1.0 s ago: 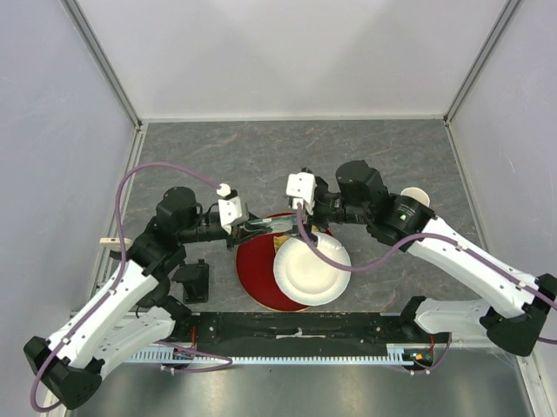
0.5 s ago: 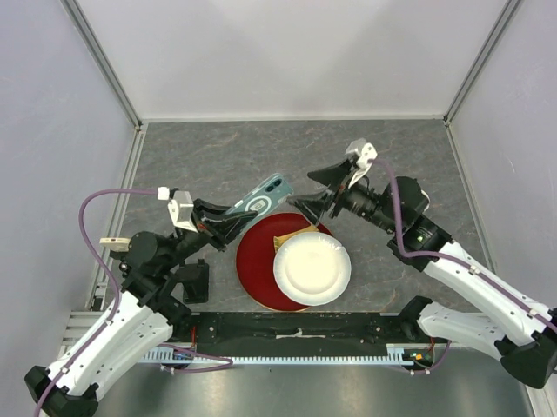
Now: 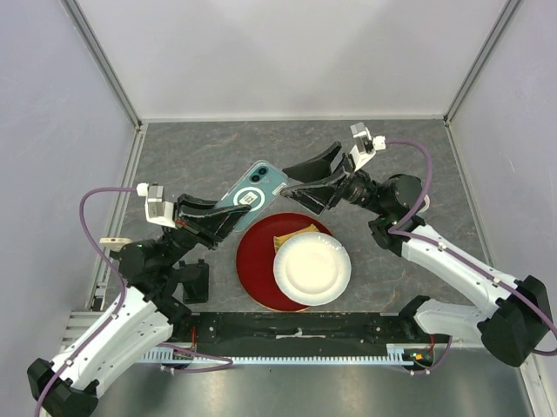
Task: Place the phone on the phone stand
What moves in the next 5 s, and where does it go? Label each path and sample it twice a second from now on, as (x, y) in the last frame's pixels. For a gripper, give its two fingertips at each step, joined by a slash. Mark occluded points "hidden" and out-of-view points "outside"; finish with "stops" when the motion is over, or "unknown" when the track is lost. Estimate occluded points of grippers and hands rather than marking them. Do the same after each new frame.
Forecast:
teal phone in clear case: (251, 196) (252, 197) (253, 194) (254, 196) (219, 244) (193, 253) (183, 261) hidden hidden hidden hidden
robot's left gripper: (249, 201)/(250, 203) (253, 202)/(253, 204) (251, 201)/(251, 203) (194, 189)/(207, 204) (136, 187)/(158, 201) (127, 193)/(151, 199) stops
robot's right gripper: (283, 189)/(283, 170) (281, 180)/(278, 171) (274, 175)/(274, 175) (284, 168)/(284, 168) (218, 239)/(218, 239) (187, 251)/(187, 251) (178, 259)/(178, 259) (174, 262)/(174, 262) (174, 262)/(174, 262) (173, 267)/(173, 267) (175, 277)/(174, 273)

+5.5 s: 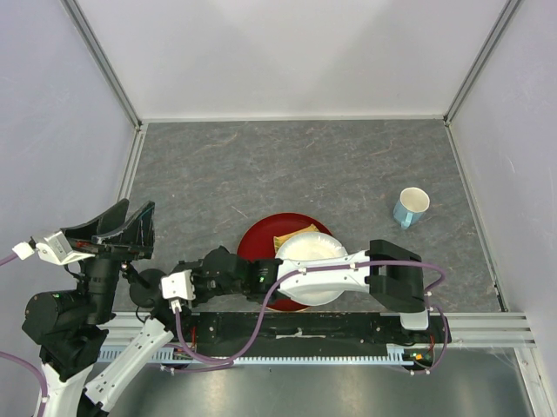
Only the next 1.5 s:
robot's left gripper: (128, 197)/(152, 199) (129, 197)/(153, 200) (131, 198)/(156, 200) (157, 195)/(181, 199)
robot's right gripper: (178, 286)/(177, 278) (181, 295)/(179, 271) (235, 255)/(247, 223) (351, 196)/(388, 190)

